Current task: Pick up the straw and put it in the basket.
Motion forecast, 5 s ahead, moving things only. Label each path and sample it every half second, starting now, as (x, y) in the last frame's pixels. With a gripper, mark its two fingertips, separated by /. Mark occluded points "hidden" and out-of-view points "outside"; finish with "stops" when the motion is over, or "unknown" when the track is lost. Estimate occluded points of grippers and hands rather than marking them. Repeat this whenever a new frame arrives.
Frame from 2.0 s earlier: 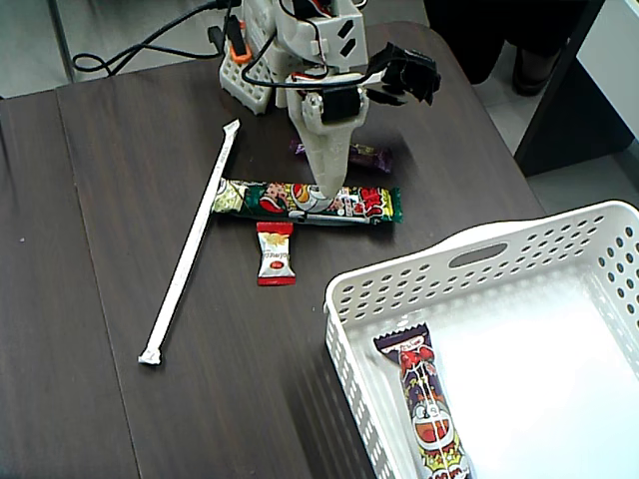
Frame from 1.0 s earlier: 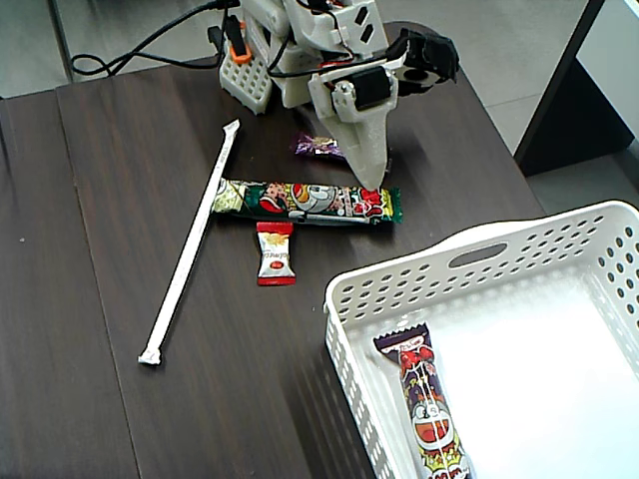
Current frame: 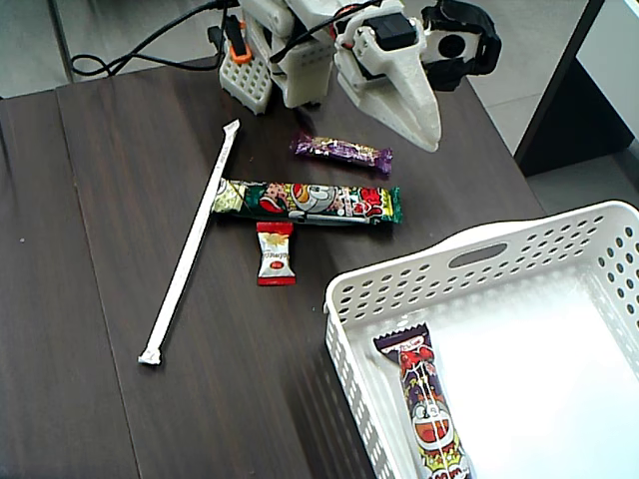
white robot gripper: (429, 150)/(434, 151) (421, 149)/(419, 152) (415, 154)/(412, 158) (401, 172)/(401, 176) (366, 205)/(367, 210) (235, 215)/(237, 219) (189, 219)/(198, 216) (187, 235)/(203, 234) (187, 242)/(210, 243) (176, 244)/(205, 246) (157, 246)/(191, 250)

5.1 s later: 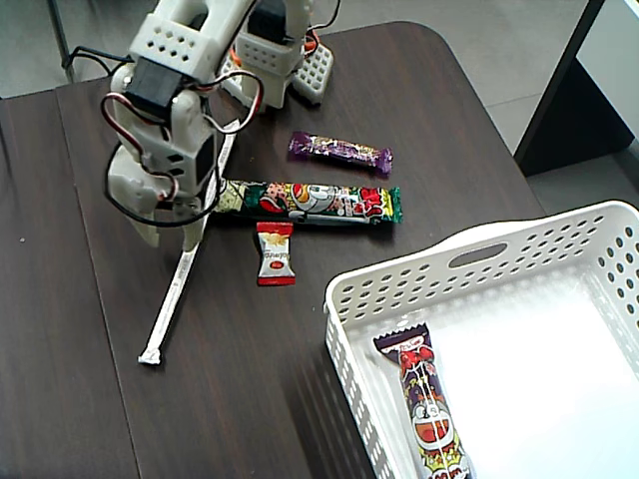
white paper-wrapped straw: (192, 241) (192, 241) (189, 242) (202, 240) (243, 227) (284, 215) (371, 222) (458, 230) (527, 246) (525, 293) (523, 341)
white robot gripper: (154, 246)/(189, 250) (168, 259)/(202, 261) (172, 270)/(199, 271) (191, 266)/(208, 266) (232, 245)/(249, 246) (273, 225)/(290, 227) (359, 231)/(373, 235) (444, 237)/(456, 244) (512, 247)/(523, 256) (508, 272)/(522, 286) (503, 297)/(521, 315)

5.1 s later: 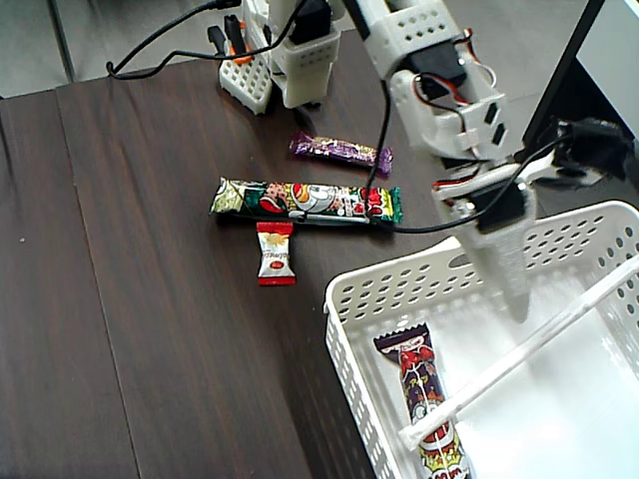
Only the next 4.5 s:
white paper-wrapped straw: (523, 350) (503, 368) stops
white robot gripper: (502, 302)/(521, 321) (500, 302)/(517, 318) (427, 224)/(437, 234) (373, 184)/(379, 191) (329, 158)/(332, 163) (323, 165)/(325, 169) (323, 174)/(324, 178) stops

